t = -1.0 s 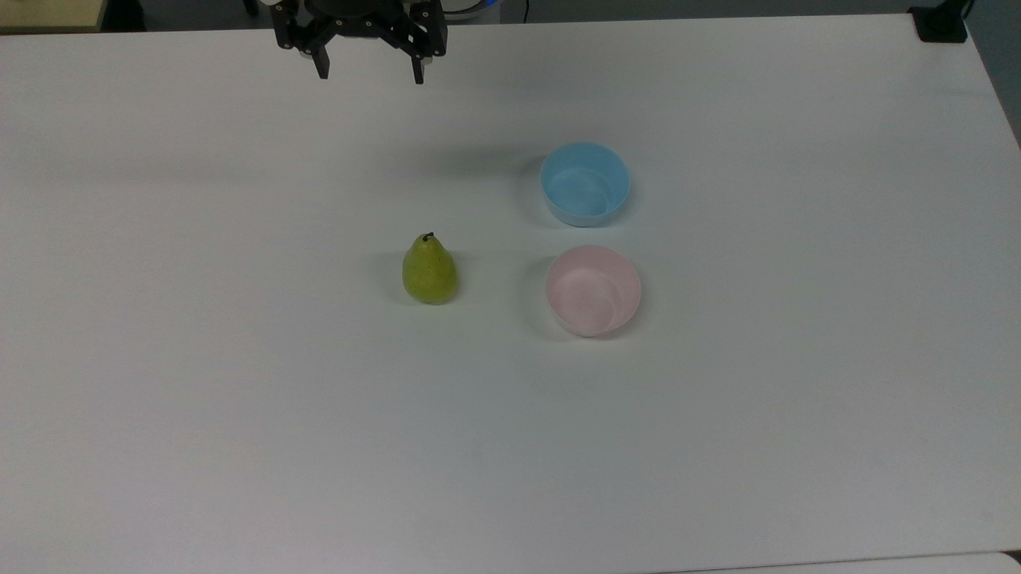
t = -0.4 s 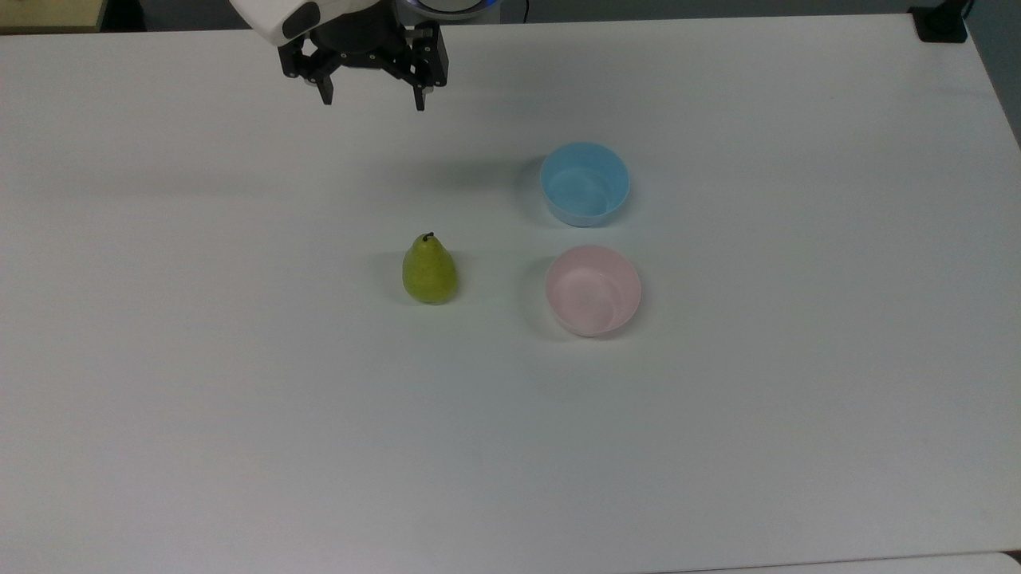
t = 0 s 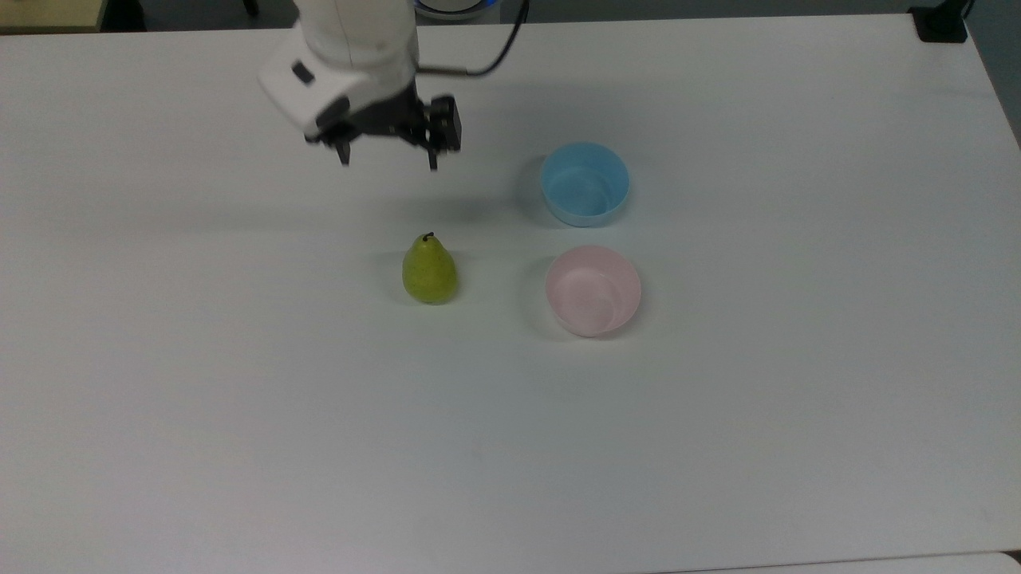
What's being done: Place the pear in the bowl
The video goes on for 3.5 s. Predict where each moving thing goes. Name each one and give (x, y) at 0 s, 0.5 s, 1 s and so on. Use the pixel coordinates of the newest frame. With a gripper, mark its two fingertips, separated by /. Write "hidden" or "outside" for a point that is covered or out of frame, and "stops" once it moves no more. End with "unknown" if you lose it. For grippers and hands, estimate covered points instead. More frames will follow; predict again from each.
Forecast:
green pear: (429, 271) (429, 271) (429, 271) (438, 271) (541, 259) (587, 271) (585, 284) (581, 287)
black robot gripper: (345, 164)/(434, 169) (383, 250)/(467, 256) (404, 261)/(449, 264) (414, 266)/(459, 265) (516, 253)/(564, 250) (563, 264)/(612, 260) (553, 264)/(618, 261) (538, 249)/(624, 246)

